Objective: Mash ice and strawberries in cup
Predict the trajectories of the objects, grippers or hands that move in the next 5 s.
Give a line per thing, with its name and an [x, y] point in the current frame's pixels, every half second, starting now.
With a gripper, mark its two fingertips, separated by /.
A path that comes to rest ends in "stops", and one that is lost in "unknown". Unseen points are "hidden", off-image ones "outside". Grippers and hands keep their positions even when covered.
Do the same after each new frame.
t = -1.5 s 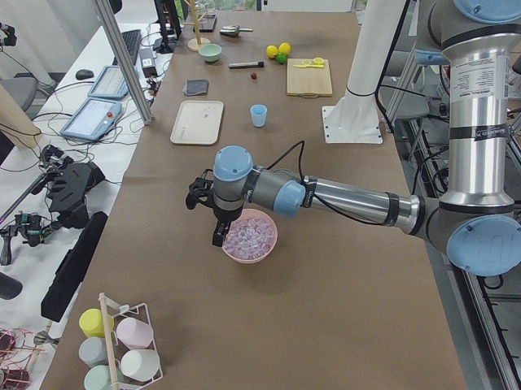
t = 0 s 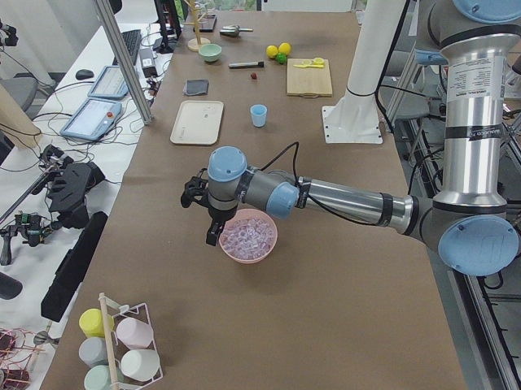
robot's left gripper: [214, 242]/[225, 218] [213, 239]/[224, 215] [219, 239]/[226, 214] [223, 238]/[224, 212] [226, 241]/[224, 216] [231, 236]/[230, 212] [239, 240]/[238, 218] [244, 245]/[242, 223] [244, 248]/[242, 226] stops

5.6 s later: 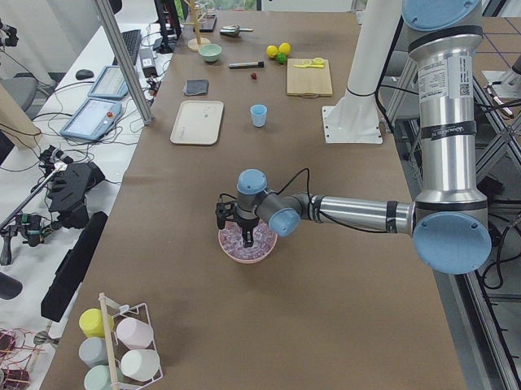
clear ice cube: [248, 245] [249, 241] [245, 220] [238, 189] [232, 159] [245, 134] [261, 110] [261, 108] hidden hidden hidden
robot's left gripper: [246, 246]/[245, 232] [246, 242]/[245, 231] [244, 236]/[244, 224] [231, 205]/[231, 194] [231, 160]/[230, 150] [248, 125]/[248, 117] [261, 112]/[261, 104] [262, 109]/[262, 102] [260, 112]/[261, 102] [259, 117]/[261, 103] [248, 142]/[255, 128]

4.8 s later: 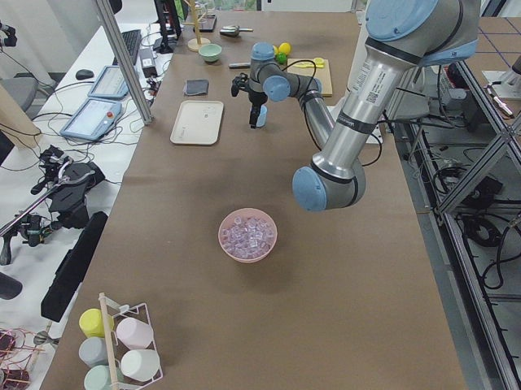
clear ice cube: [253, 241] [253, 241] [253, 241] [253, 241] [253, 241] [253, 241] [253, 241] [252, 239] [248, 225] [244, 210] [241, 149]
robot's left gripper: [253, 129]/[258, 115] [244, 171]/[254, 155] [256, 216]/[266, 196] [260, 237]/[267, 218] [259, 242]/[265, 224] [260, 241]/[265, 227] [257, 239]/[261, 227] [257, 241]/[261, 230] [258, 234]/[260, 227] [250, 205]/[252, 198] [243, 147]/[244, 141]
robot's right gripper: [270, 3]/outside [267, 4]/outside [262, 7]/[259, 2] stops

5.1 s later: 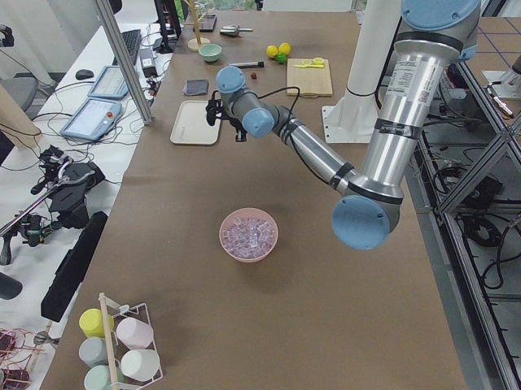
clear ice cube: [241, 141] [253, 112] [257, 108] [260, 107] hidden hidden hidden hidden hidden hidden hidden
red strawberry: [253, 76] hidden hidden hidden hidden hidden hidden hidden hidden [244, 81] [249, 90]
robot's left gripper: [244, 141]/[245, 135] [254, 112]/[254, 107] [258, 107]/[258, 102] [259, 108]/[258, 103] [256, 109]/[255, 94] [254, 117]/[255, 101] [247, 131]/[250, 115] [246, 136]/[249, 119] [236, 147]/[241, 130] [227, 185]/[235, 166] [221, 202]/[230, 182]
robot's right gripper: [262, 9]/[258, 4] [260, 14]/[256, 9] [259, 17]/[253, 12] [258, 26]/[253, 22] [259, 45]/[255, 41] [256, 65]/[252, 58] [255, 75]/[251, 69] [254, 79]/[252, 75] [252, 79]/[250, 77] [244, 84]/[243, 82] [249, 99]/[249, 96]

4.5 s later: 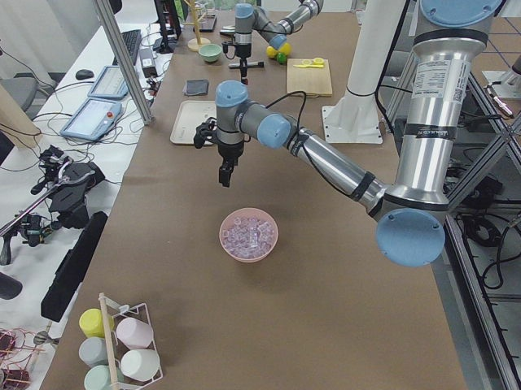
red strawberry: [244, 81] [250, 90] [255, 100] [259, 106] hidden hidden hidden hidden hidden hidden hidden
robot's left gripper: [226, 186]/[234, 167] [221, 202]/[230, 182] [221, 201]/[229, 181] [221, 201]/[229, 181] [221, 201]/[229, 181] [222, 201]/[230, 181] [225, 206]/[233, 186] [226, 205]/[233, 184] [225, 202]/[233, 181] stops
robot's right gripper: [244, 85]/[244, 83] [249, 99]/[249, 97] [256, 107]/[256, 104] [257, 108]/[257, 106] [254, 103]/[255, 97] [246, 78]/[247, 73] [241, 58]/[242, 52] [238, 58]/[239, 51] [238, 65]/[239, 59] [239, 68]/[239, 63] [240, 69]/[240, 65]

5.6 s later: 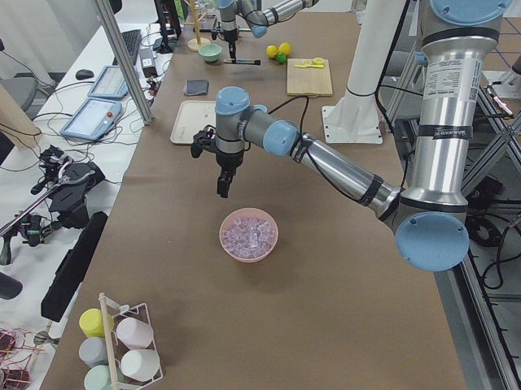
metal muddler with black tip: [242, 62] [242, 63] [242, 64] [243, 66] [247, 74] [251, 82] [253, 89] [253, 94] stops
robot's right gripper: [235, 64]/[235, 62] [230, 54]/[230, 52] [230, 50]/[229, 48] [237, 63]/[235, 62] [241, 71]/[239, 71] [246, 77]/[243, 76] [249, 83]/[247, 81] [249, 87]/[247, 85] [249, 82]/[247, 80] [250, 82]/[248, 80] [252, 89]/[250, 88]

